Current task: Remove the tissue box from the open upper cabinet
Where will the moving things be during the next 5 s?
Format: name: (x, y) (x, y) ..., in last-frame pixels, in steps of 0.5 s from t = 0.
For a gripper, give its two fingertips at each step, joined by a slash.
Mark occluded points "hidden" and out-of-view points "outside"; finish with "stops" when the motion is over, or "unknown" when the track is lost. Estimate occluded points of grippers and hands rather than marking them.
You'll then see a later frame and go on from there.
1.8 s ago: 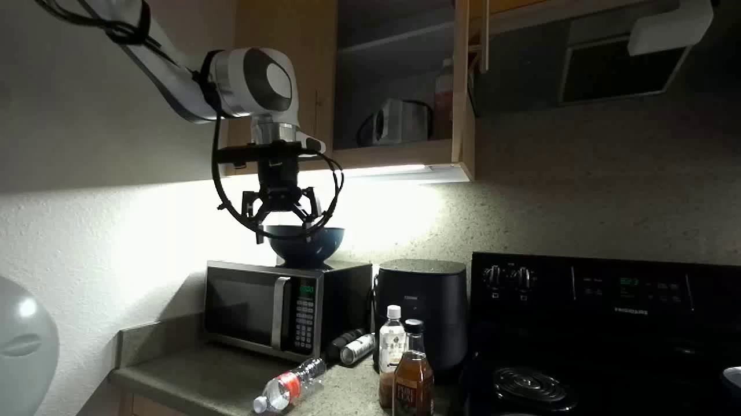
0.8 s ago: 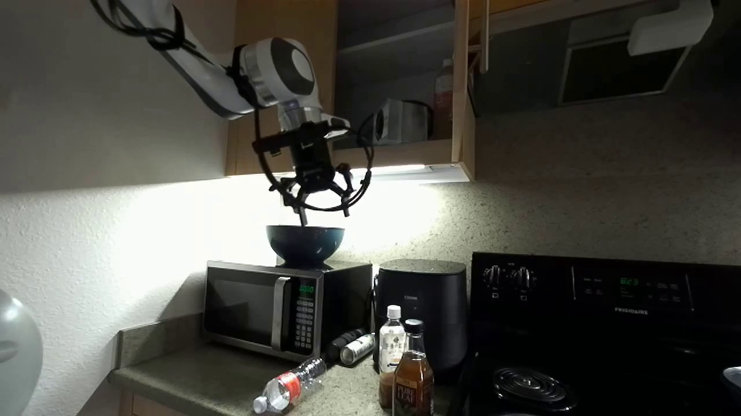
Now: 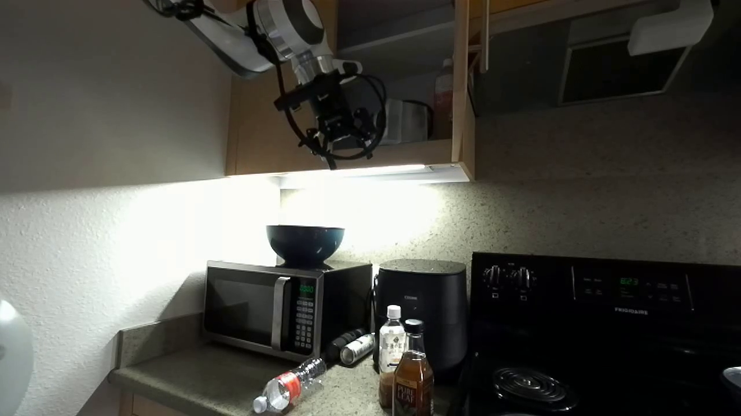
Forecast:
tissue box: (401, 125) (401, 125) (401, 125) (401, 125) (401, 125) (401, 125) (401, 125) (402, 125) (387, 116) (351, 104) (313, 102)
gripper: (369, 159)/(337, 170) (383, 132)/(352, 144) (395, 105)/(367, 116) (393, 107)/(365, 118) (397, 110)/(372, 120) (398, 115)/(373, 125) (404, 128)/(381, 137) (404, 131)/(392, 136) (392, 118)/(387, 119) (359, 94)/(355, 94) (315, 87)/(311, 86)

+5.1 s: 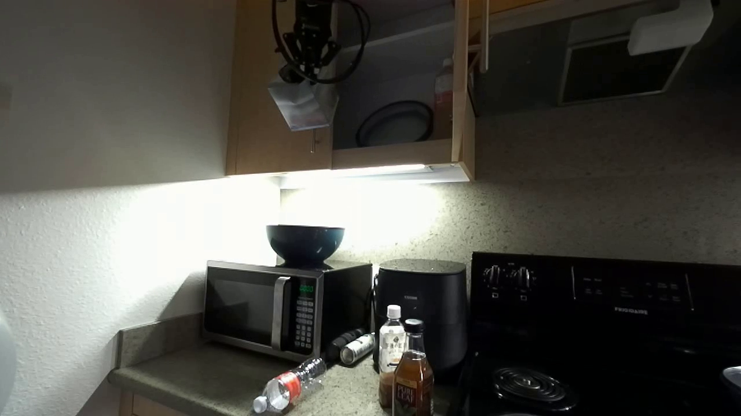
tissue box: (303, 102) (302, 109) (288, 128) (276, 146) (283, 160) (291, 175) (294, 192) (293, 213) (293, 233) (295, 256) (295, 275)
gripper: (313, 85)/(309, 84) (313, 88)/(310, 87) (296, 111)/(293, 110) (284, 132)/(280, 131) (289, 143)/(286, 142) (292, 152)/(289, 151) (297, 190)/(294, 189) (295, 206)/(293, 205) (295, 214)/(292, 213) (299, 251)/(296, 250) (300, 258)/(297, 257)

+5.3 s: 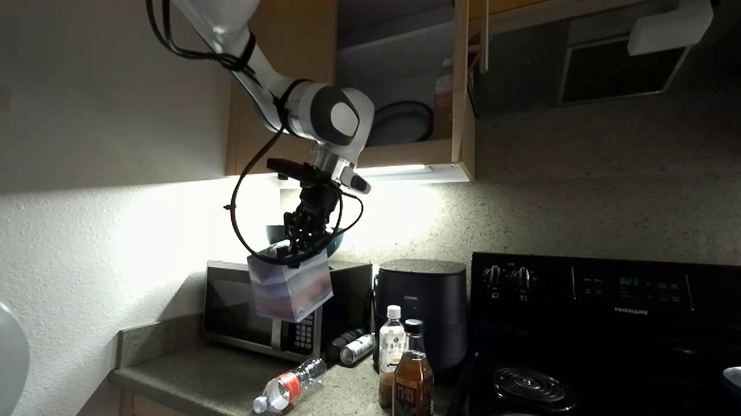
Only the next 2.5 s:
tissue box: (291, 282) (279, 329) (284, 358) (298, 368) (311, 376) (325, 383)
gripper: (294, 267)/(291, 266) (284, 316)/(282, 314) (291, 344)/(289, 341) (309, 351)/(307, 349) (329, 361)/(327, 360) (334, 368)/(331, 366)

